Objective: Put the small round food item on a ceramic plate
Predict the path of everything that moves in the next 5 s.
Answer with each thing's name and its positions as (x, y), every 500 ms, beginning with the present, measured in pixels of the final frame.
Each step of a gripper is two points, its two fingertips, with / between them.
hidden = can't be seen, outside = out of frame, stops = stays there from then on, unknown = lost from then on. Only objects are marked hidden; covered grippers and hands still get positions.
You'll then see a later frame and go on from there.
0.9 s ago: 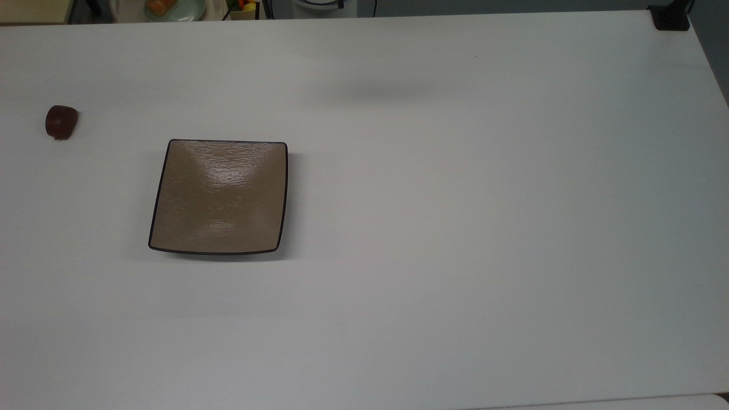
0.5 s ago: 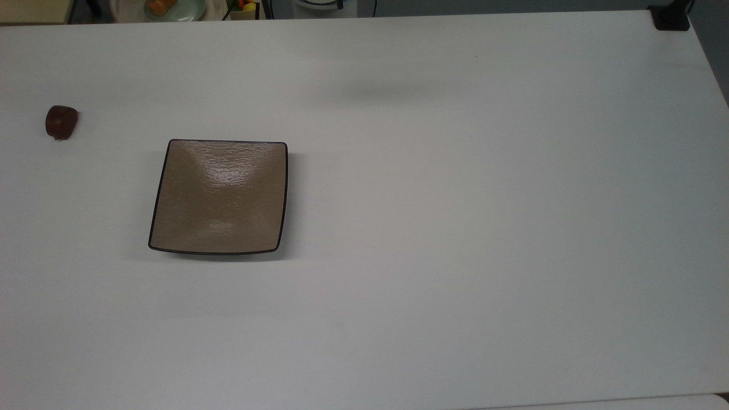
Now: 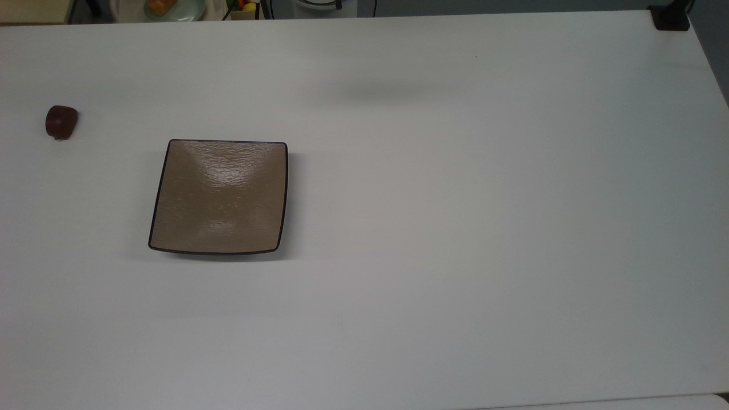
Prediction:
gripper: (269, 15)/(333, 6) (269, 19)/(332, 10) (230, 25)/(293, 13) (125, 30)/(190, 21) (55, 70)/(117, 70) (49, 92)/(105, 92) (40, 113)/(93, 114) (37, 116)/(88, 118) (37, 117)/(85, 119) (52, 121)/(76, 121) (65, 117)/(81, 117)

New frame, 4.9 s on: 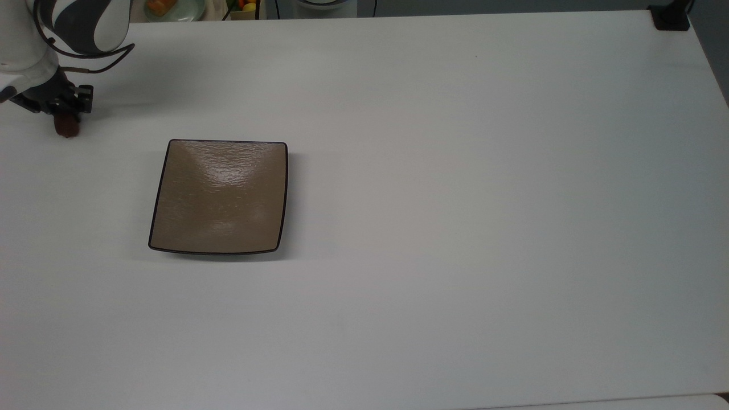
small reddish-brown food item: (66, 121) (67, 99) (89, 55) (146, 58) (176, 111) (192, 168) (219, 198) (227, 207) stops
gripper: (63, 118)/(79, 118) (61, 98)/(79, 97) (84, 57)/(104, 55) (140, 56)/(161, 52) (172, 106)/(194, 103) (186, 171)/(206, 169) (215, 199)/(235, 197) (206, 202)/(245, 198) (188, 184)/(242, 179) (197, 44)/(261, 39) outside

